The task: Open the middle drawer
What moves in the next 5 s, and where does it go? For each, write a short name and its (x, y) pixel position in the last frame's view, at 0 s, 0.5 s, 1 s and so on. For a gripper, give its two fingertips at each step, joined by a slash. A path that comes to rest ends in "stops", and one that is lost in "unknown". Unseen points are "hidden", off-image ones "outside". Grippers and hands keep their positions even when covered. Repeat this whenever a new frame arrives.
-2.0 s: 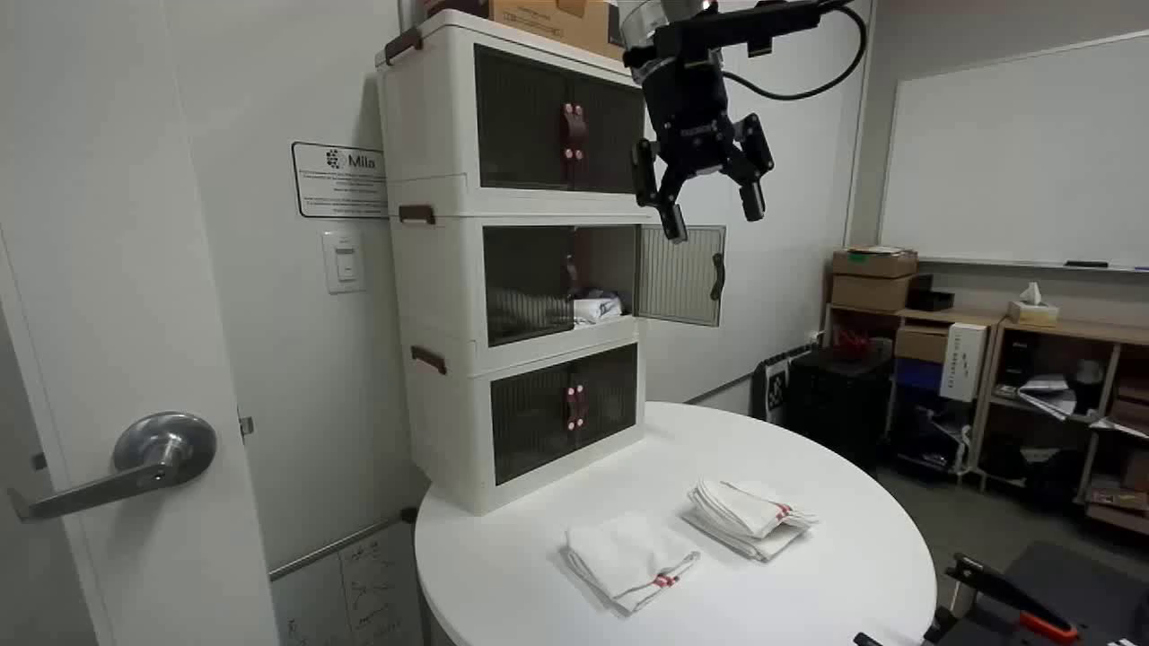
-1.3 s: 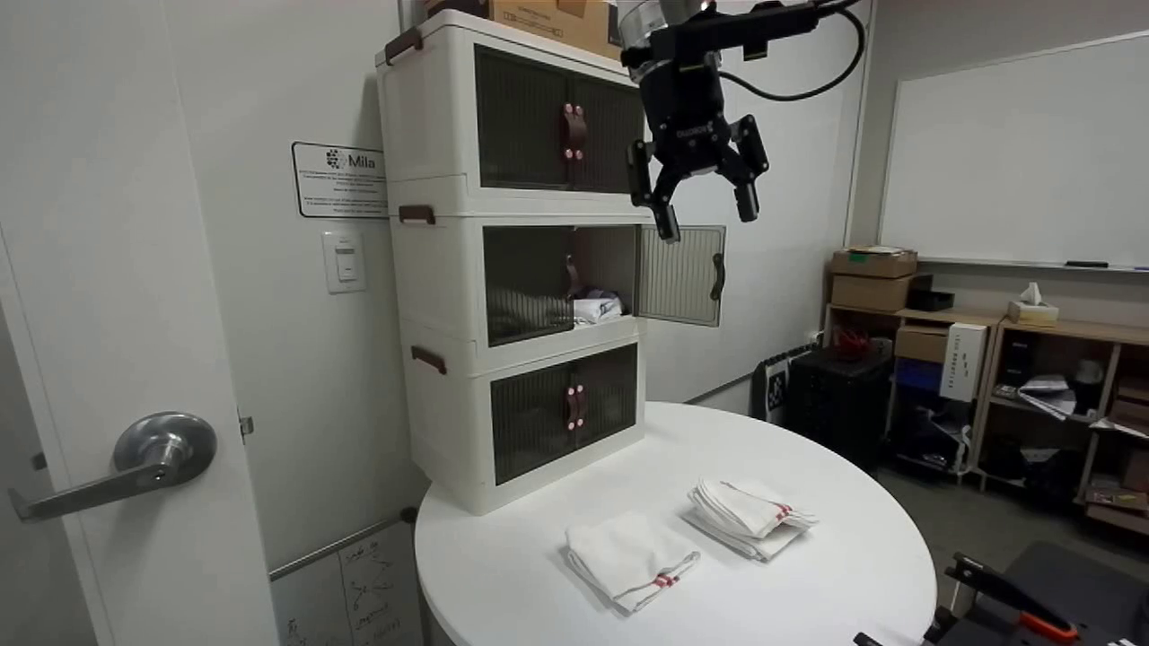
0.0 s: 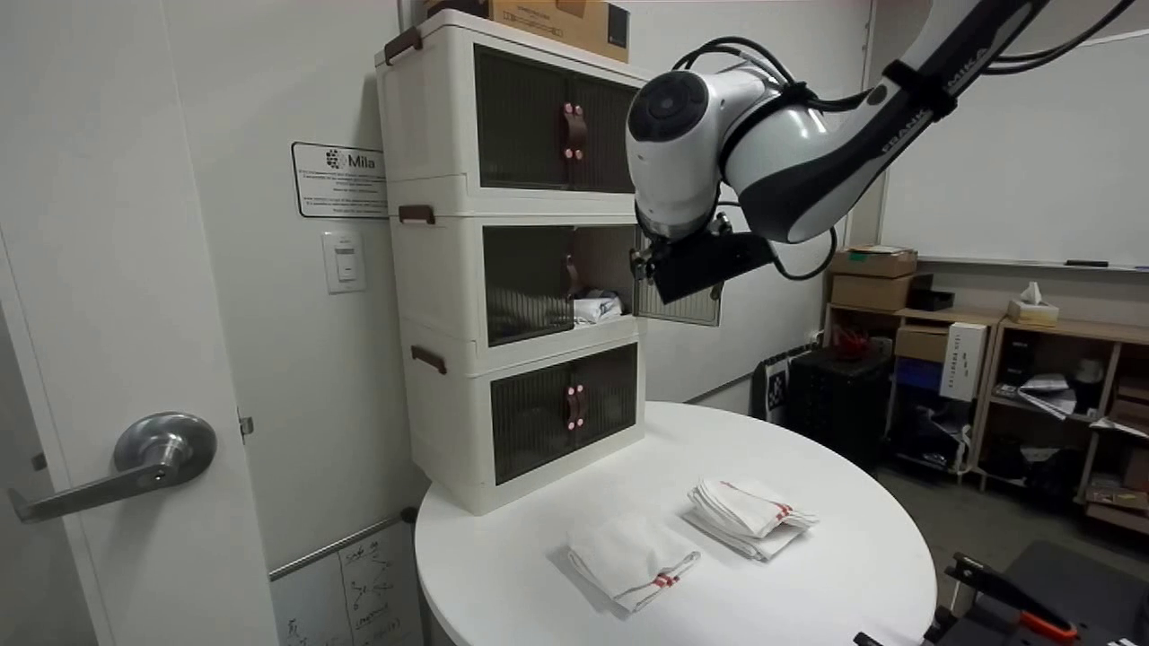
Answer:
gripper: (704, 259)/(652, 279) (695, 255)/(643, 269) (697, 253)/(645, 267) (670, 248)/(619, 259) (645, 256)/(595, 261) (634, 281)/(587, 284) (629, 289)/(584, 289) (615, 294)/(571, 293) (610, 292)/(566, 290) (604, 283)/(560, 280) (614, 280)/(571, 278)

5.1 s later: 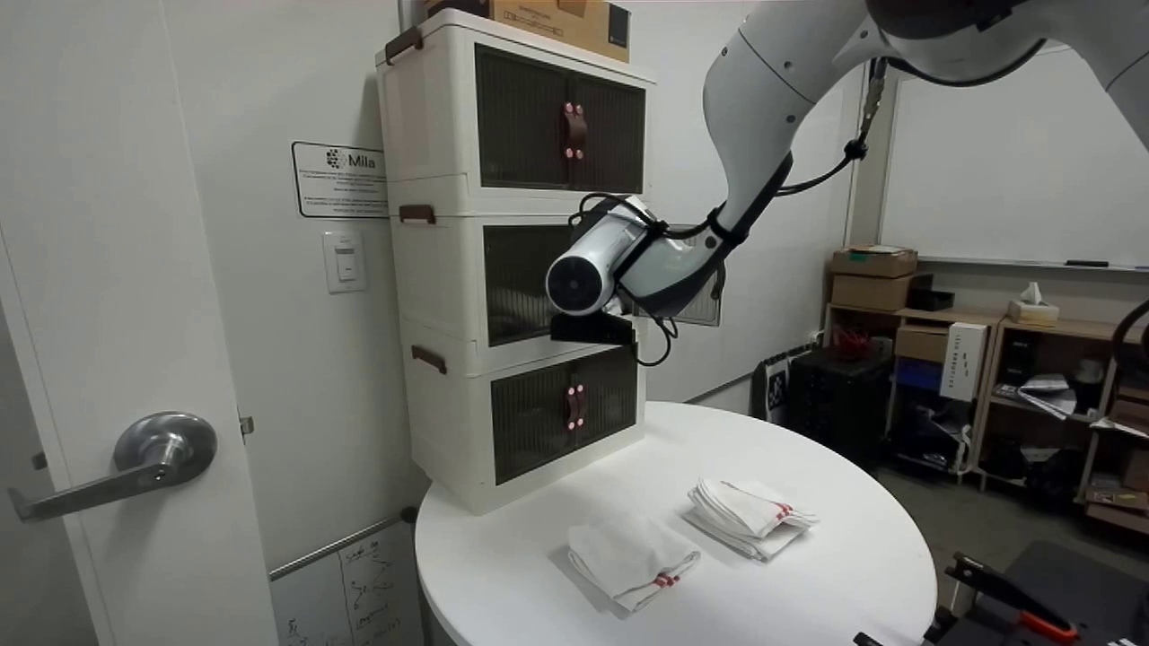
gripper: (615, 281)/(571, 278) (618, 290)/(573, 287) (616, 321)/(568, 322) (599, 309)/(550, 311) (566, 259)/(514, 259) (572, 264)/(519, 264) (591, 210)/(537, 197) (594, 206)/(540, 192) (534, 223)/(477, 199) (582, 196)/(527, 187) (616, 199)/(562, 203)

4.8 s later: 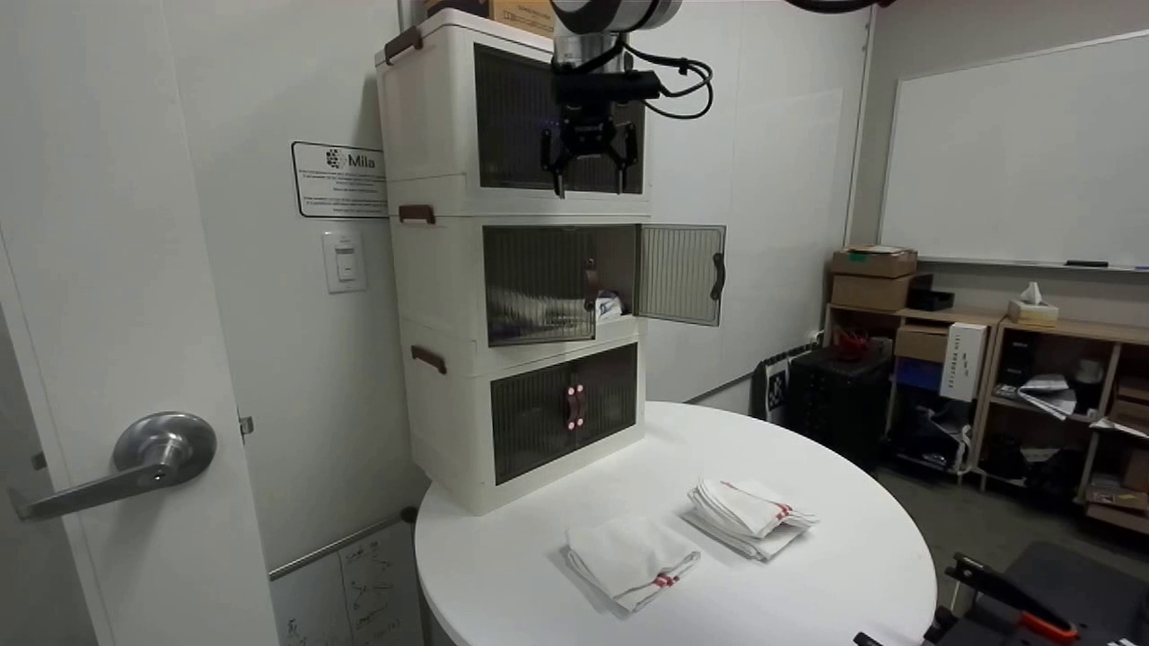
gripper: (618, 193)/(566, 198) (616, 201)/(562, 206) (613, 205)/(560, 210) (625, 204)/(580, 212) (669, 211)/(642, 228) (647, 209)/(639, 235) (607, 193)/(612, 221) (603, 194)/(610, 221) (609, 208)/(616, 232) (595, 224)/(601, 248) (564, 239)/(567, 260)

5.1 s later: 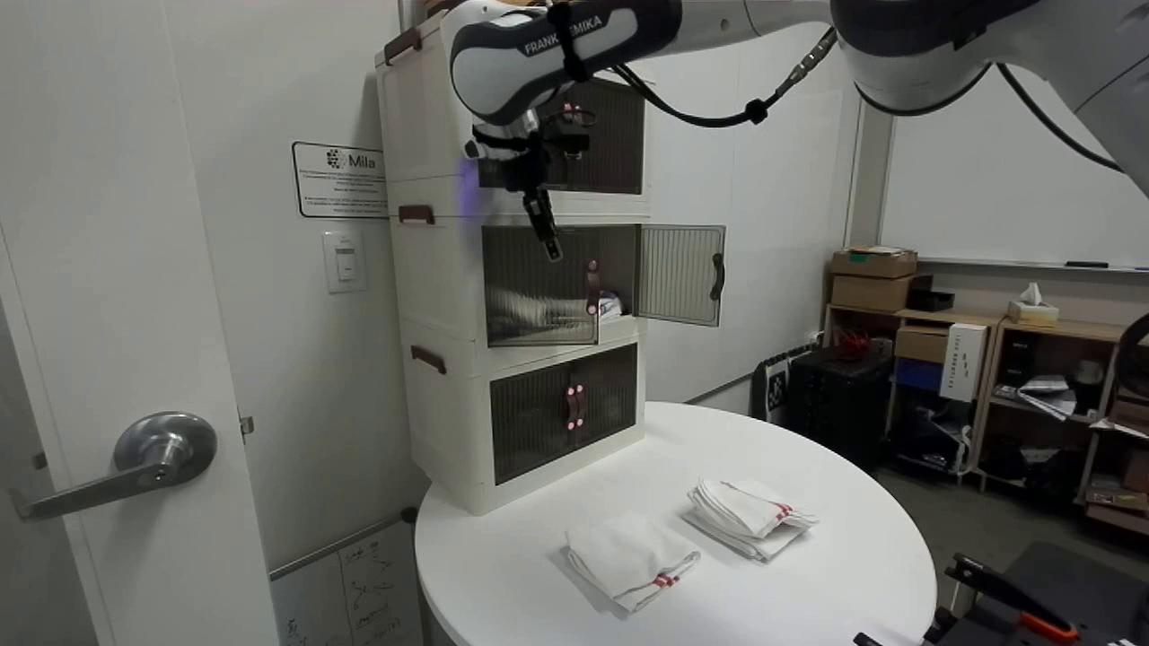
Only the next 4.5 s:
translucent ribbed cabinet door with brown handle: (542, 285) (536, 290) (523, 293) stops
gripper: (556, 238)/(559, 259) (544, 235)/(538, 258) (554, 237)/(537, 264) (581, 218)/(556, 241) (621, 163)/(587, 181) (658, 147)/(627, 166) (643, 199)/(614, 217) (609, 220)/(585, 240) (647, 244)/(620, 259) (675, 262)/(646, 275)

